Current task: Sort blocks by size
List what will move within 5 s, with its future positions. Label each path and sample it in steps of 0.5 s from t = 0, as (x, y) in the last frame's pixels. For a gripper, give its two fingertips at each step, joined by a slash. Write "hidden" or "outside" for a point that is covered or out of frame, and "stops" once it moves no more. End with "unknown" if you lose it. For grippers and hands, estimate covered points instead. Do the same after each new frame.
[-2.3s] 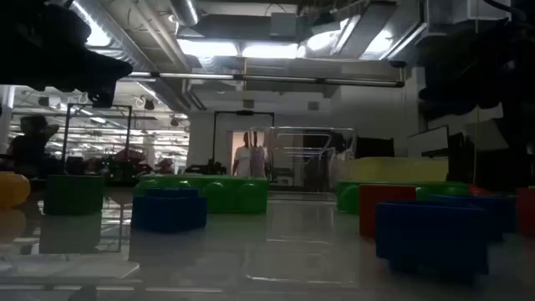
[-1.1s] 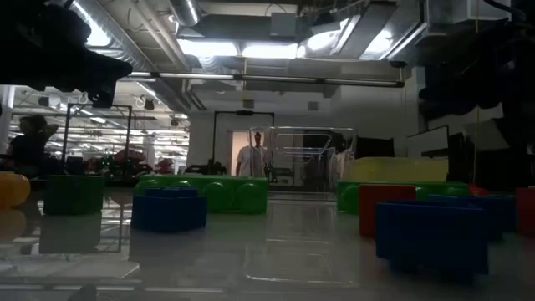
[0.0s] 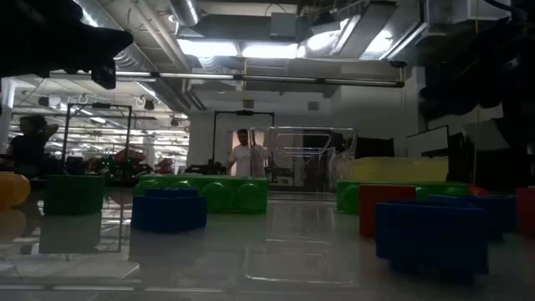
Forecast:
robot's left gripper: (131, 40)/(131, 40) (131, 36)/(131, 36) (131, 31)/(131, 31) (146, 37)/(138, 23) (189, 55)/(187, 44) (208, 113)/(212, 108) (214, 146)/(220, 143) (212, 153)/(221, 149) (210, 177)/(222, 179) (210, 185)/(219, 189) (211, 185)/(217, 188)
robot's right gripper: (422, 91)/(422, 92) (423, 86)/(422, 86) (423, 84)/(420, 88) (425, 79)/(417, 88) (421, 72)/(416, 82) stops

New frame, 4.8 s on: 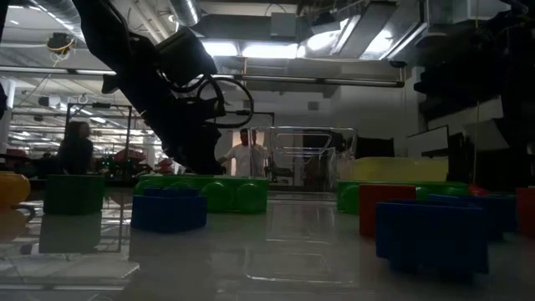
robot's left gripper: (211, 185)/(217, 188) (218, 180)/(224, 183) (210, 166)/(214, 169) (211, 145)/(217, 145) (204, 162)/(205, 167) (201, 175)/(200, 182) (200, 175)/(199, 185) (199, 170)/(198, 181) (199, 178)/(196, 190) (203, 179)/(203, 180) (213, 132)/(213, 132)

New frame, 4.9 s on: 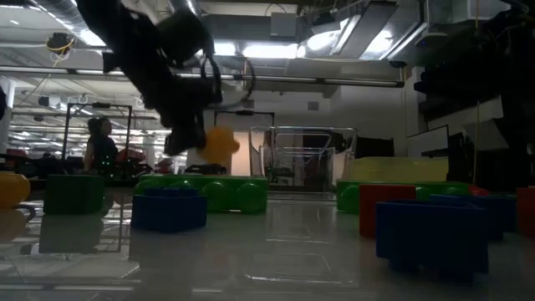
small orange block: (217, 145) (259, 87) (268, 123) (277, 159) (284, 187) stops
robot's left gripper: (210, 145)/(210, 145) (253, 99)/(253, 99) (269, 120)/(272, 120) (275, 109)/(283, 106) (274, 108)/(282, 105) (263, 104)/(269, 101) (261, 107)/(267, 105) stops
robot's right gripper: (422, 73)/(416, 82) (422, 72)/(416, 81) (422, 72)/(416, 81) (439, 44)/(427, 56) (437, 47)/(422, 60) (460, 76)/(440, 93) (507, 91)/(477, 111) (484, 148)/(458, 148) (467, 176)/(443, 169) (463, 177)/(441, 170) (465, 179)/(441, 174)

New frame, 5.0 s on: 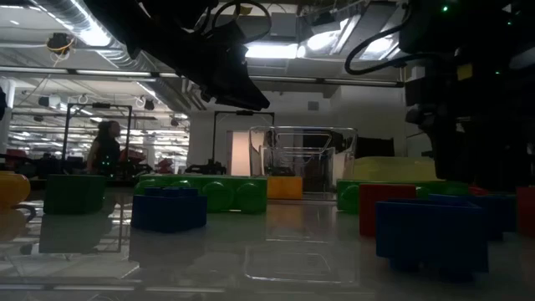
small red block: (470, 198) (455, 192) (430, 154) (406, 116) (374, 84) (324, 96) (319, 179) (325, 187) stops
robot's left gripper: (261, 107)/(267, 105) (259, 110)/(265, 108) (259, 109)/(265, 107) (258, 98)/(264, 95) (241, 78)/(245, 74) (236, 70)/(237, 64) (225, 63)/(222, 54) (203, 65)/(198, 51) (95, 108)/(88, 88) outside outside
robot's right gripper: (465, 179)/(441, 174) (463, 191)/(444, 186) (461, 186)/(460, 186) (439, 133)/(437, 133) (383, 87)/(382, 87) (329, 85)/(327, 84) (324, 103)/(319, 100) (321, 78)/(318, 78) (333, 37)/(323, 47) (343, 22)/(327, 33) (347, 28)/(329, 40)

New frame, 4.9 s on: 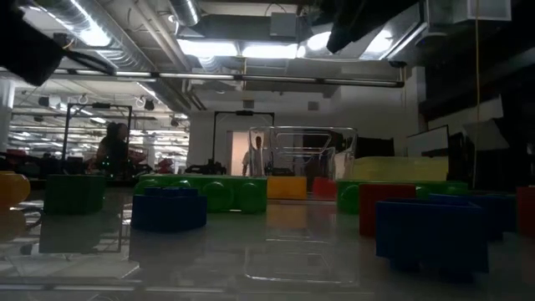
long orange block: (5, 191) (7, 191) (18, 190) (28, 189) (86, 187) (98, 188) (99, 188) (95, 187) (96, 188) (102, 186) (108, 185)
robot's left gripper: outside outside outside (13, 190)/(23, 178) (64, 176)/(70, 167) (69, 185)/(70, 181) (72, 195)/(72, 195) (74, 195)/(74, 195) (75, 194)/(75, 194) (95, 182)/(95, 183) (108, 188)/(109, 189)

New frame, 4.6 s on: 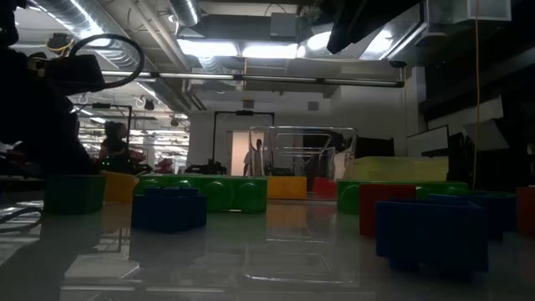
long orange block: (104, 186) (109, 184) (115, 183) (129, 175) (153, 154) (186, 113) (229, 89) (268, 102) (285, 130) (294, 157) (303, 183)
robot's left gripper: (100, 178)/(100, 179) (112, 188)/(113, 189) (125, 185)/(126, 187) (133, 181)/(133, 181) (149, 164)/(149, 164) (178, 117)/(178, 117) (228, 73)/(228, 73) (273, 92)/(273, 92) (289, 108)/(294, 105) (274, 72)/(278, 65) (235, 68)/(232, 58)
robot's right gripper: (347, 28)/(329, 39) (347, 28)/(329, 39) (347, 28)/(329, 39) (347, 28)/(329, 39) (370, 46)/(350, 55) (381, 25)/(362, 33) (399, 21)/(382, 27) (399, 23)/(382, 29) (398, 23)/(381, 28) (400, 23)/(385, 30) (399, 73)/(382, 78)

